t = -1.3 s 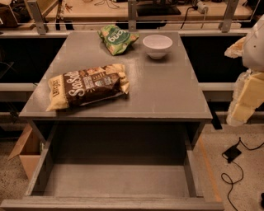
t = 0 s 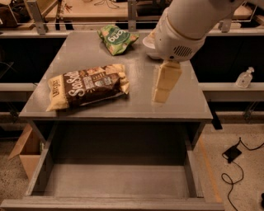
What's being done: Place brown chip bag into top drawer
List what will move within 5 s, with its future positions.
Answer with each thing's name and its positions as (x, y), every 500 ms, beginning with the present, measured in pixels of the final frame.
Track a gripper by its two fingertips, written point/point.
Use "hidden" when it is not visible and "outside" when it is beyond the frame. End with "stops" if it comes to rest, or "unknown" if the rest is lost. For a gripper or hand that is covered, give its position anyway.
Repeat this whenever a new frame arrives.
brown chip bag: (88, 87) (88, 87) (88, 87) (88, 87) (88, 87) (88, 87) (89, 84) (90, 82) (95, 87) (101, 92) (106, 99)
robot gripper with yellow fingers: (159, 102)/(144, 42) (145, 105)/(133, 47) (132, 108)/(121, 52) (118, 110)/(108, 55) (106, 111)/(97, 57) (101, 109)/(94, 61) (99, 99)/(95, 70) (100, 88)/(98, 79) (105, 90)/(104, 81) (112, 93)/(110, 85) (117, 99)/(115, 91)

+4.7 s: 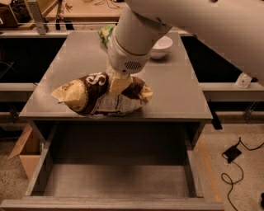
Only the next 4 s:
brown chip bag: (103, 94) (106, 101) (108, 106) (115, 122) (123, 136) (134, 141) (143, 144) stops
robot gripper with yellow fingers: (114, 95)/(113, 86) (117, 101)/(116, 92) (118, 106)/(117, 97) (123, 122)/(122, 112) (130, 136)/(129, 126) (139, 141)/(138, 132) (148, 145)/(146, 136) stops

